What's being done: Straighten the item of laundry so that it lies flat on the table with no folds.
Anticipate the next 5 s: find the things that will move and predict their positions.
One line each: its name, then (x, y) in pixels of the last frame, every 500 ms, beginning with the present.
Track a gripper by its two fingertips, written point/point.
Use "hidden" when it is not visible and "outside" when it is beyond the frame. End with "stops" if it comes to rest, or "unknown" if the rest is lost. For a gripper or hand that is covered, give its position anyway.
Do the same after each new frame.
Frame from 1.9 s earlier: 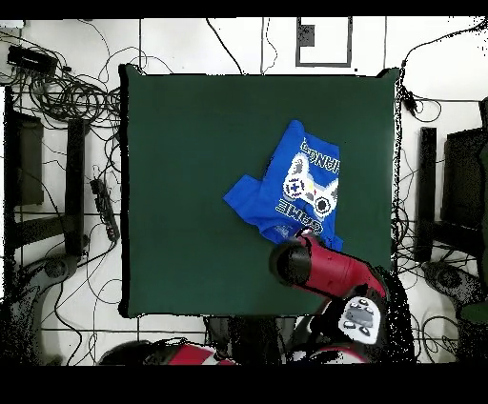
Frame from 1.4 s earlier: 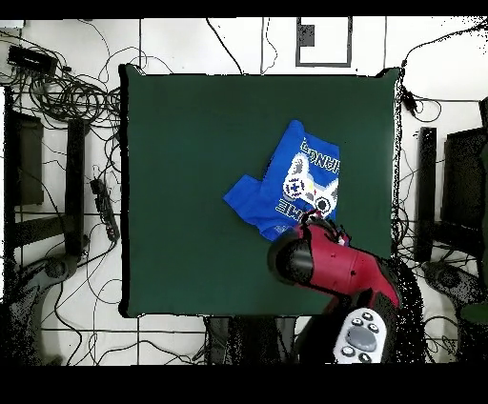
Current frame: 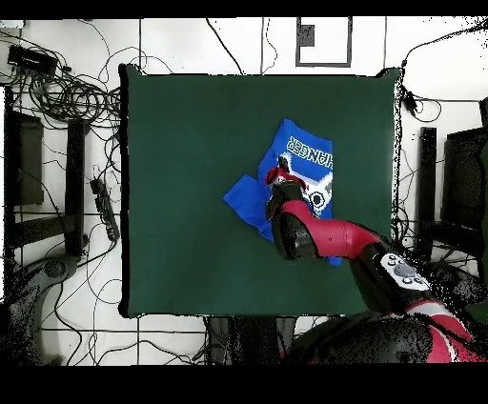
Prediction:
blue printed T-shirt: (290, 194) (286, 191) (290, 177) (291, 171) (291, 172) (291, 175) (291, 178) stops
gripper: (280, 158)/(280, 158) (278, 151)/(278, 151) (281, 135)/(281, 135) (282, 131)/(282, 131) (288, 140)/(288, 140) (297, 166)/(297, 166) (297, 174)/(297, 174) (288, 190)/(288, 190) (278, 214)/(278, 214) (273, 229)/(273, 229) (274, 229)/(274, 229)

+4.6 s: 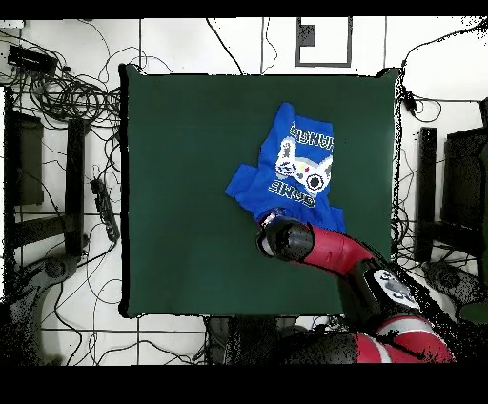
gripper: (273, 229)/(273, 229) (274, 229)/(274, 229) (271, 253)/(271, 253) (271, 297)/(271, 297) (289, 257)/(289, 257) (297, 219)/(297, 219) (291, 212)/(291, 212) (275, 216)/(275, 216) (272, 216)/(272, 216) (272, 216)/(272, 216) (279, 223)/(279, 223)

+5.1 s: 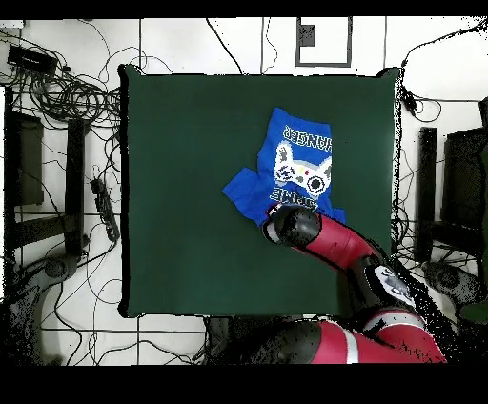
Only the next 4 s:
gripper: (279, 223)/(279, 223) (279, 224)/(279, 224) (275, 229)/(275, 229) (264, 258)/(264, 258) (261, 287)/(261, 287) (280, 267)/(280, 267) (308, 221)/(308, 221) (316, 204)/(316, 204) (336, 189)/(336, 189)

